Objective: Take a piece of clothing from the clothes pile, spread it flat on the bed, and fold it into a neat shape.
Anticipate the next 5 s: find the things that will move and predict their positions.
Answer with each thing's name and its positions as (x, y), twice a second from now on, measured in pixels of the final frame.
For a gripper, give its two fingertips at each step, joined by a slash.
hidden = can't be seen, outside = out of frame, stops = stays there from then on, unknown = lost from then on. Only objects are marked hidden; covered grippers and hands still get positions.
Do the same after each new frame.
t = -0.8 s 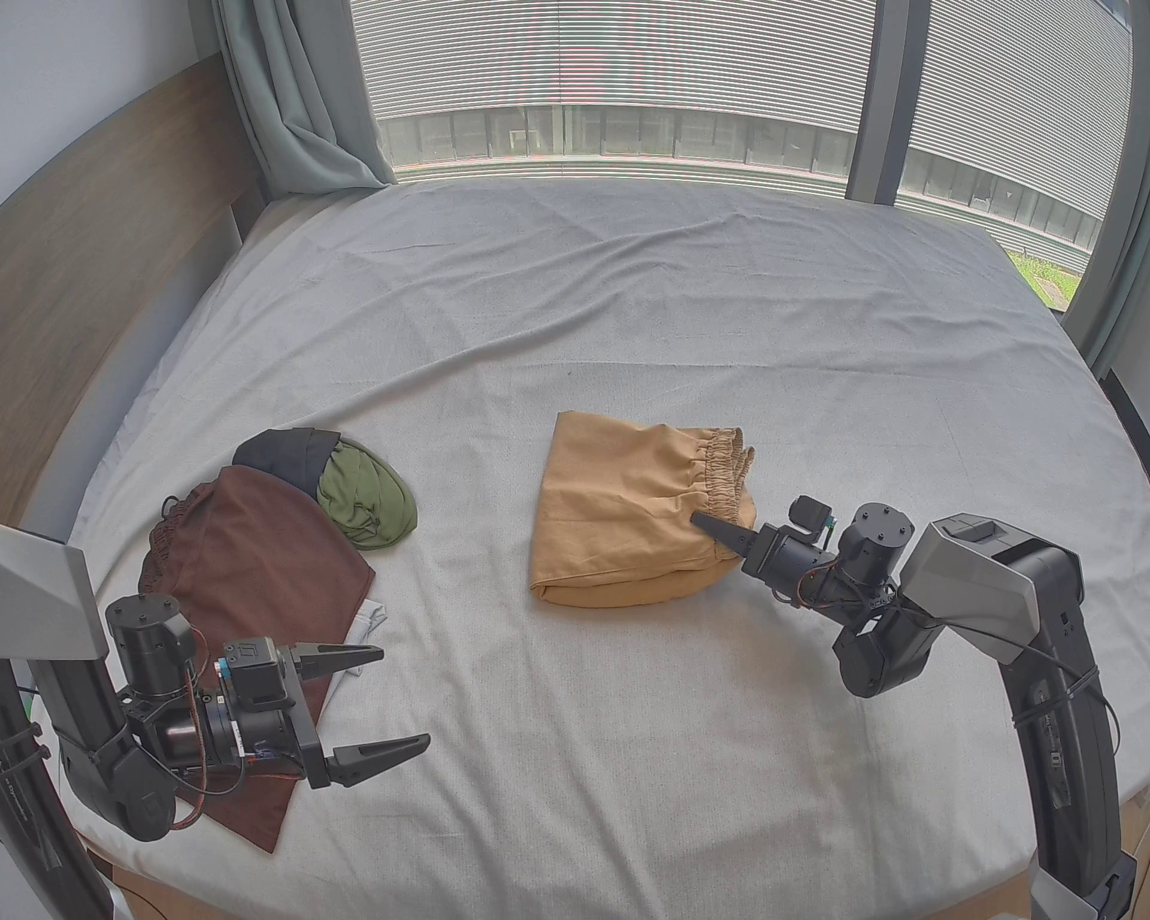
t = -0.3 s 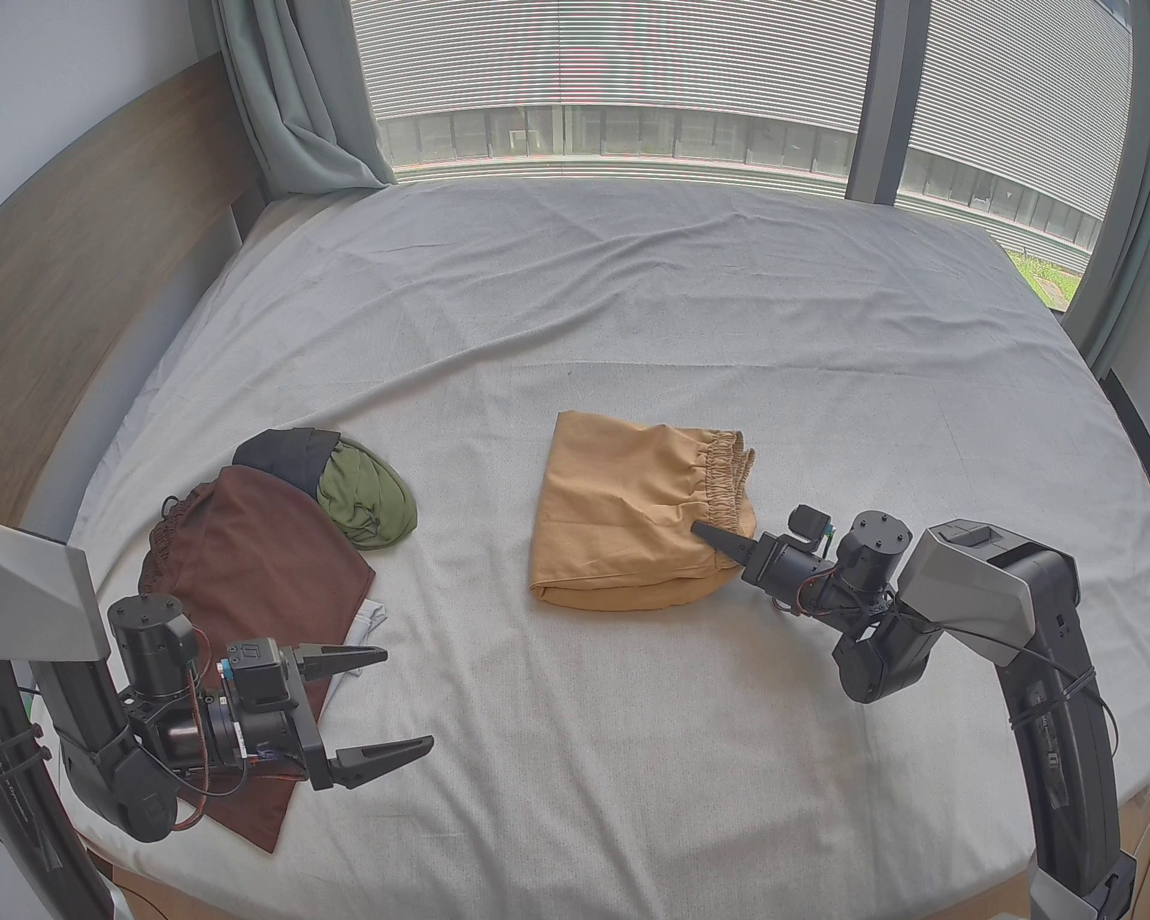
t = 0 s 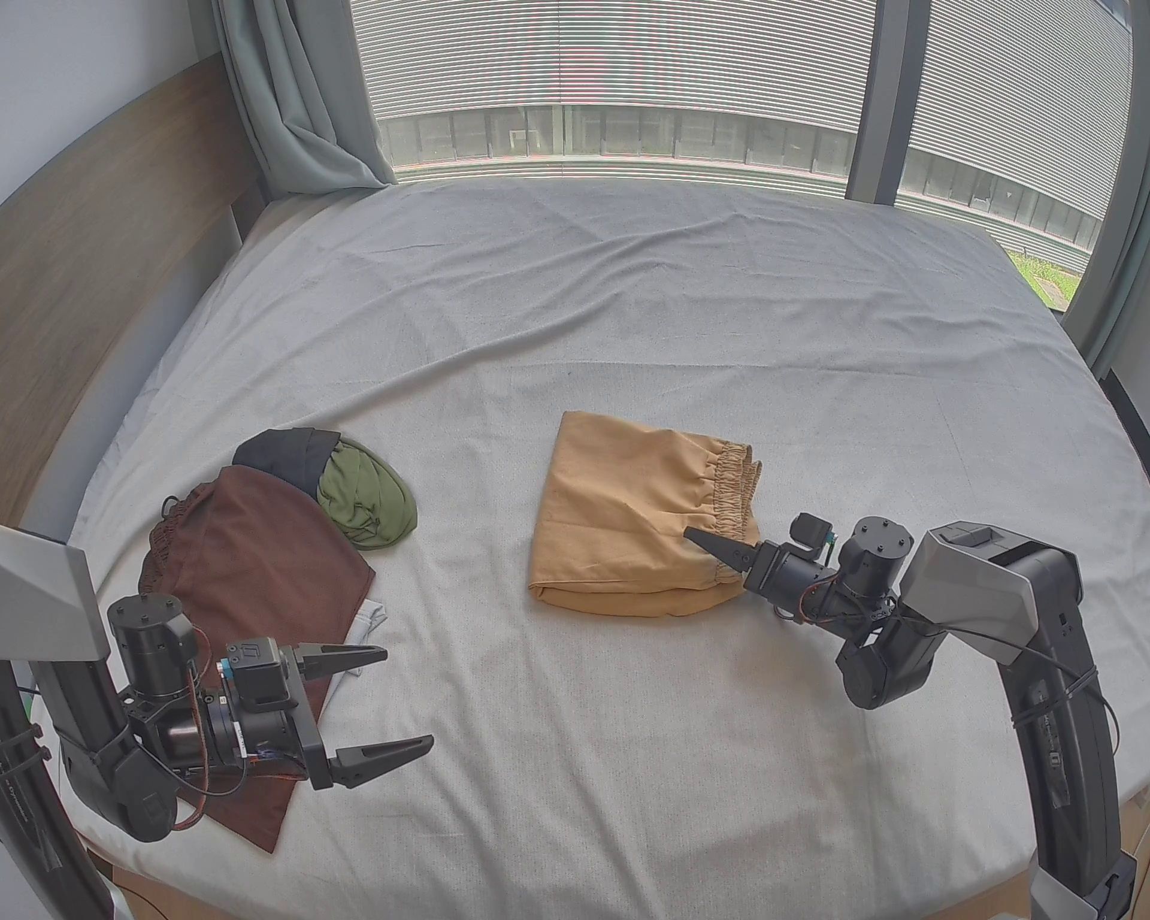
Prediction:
robot's left gripper: (386, 657)/(429, 742) (385, 654)/(428, 739) (384, 648)/(427, 733) (383, 644)/(427, 729) (383, 646)/(427, 731) (394, 655)/(436, 742) (400, 679)/(441, 790) (438, 719)/(465, 891) (310, 753)/outside (192, 819)/outside (113, 789)/(188, 903)
robot's right gripper: (689, 530)/(712, 542) (695, 606)/(724, 612) (700, 589)/(724, 595) (698, 461)/(713, 476) (695, 494)/(711, 506) (706, 478)/(724, 490) (761, 525)/(801, 504) (900, 548)/(944, 489) (1066, 622)/(1095, 537) (1066, 811)/(1112, 714) (1092, 762)/outside

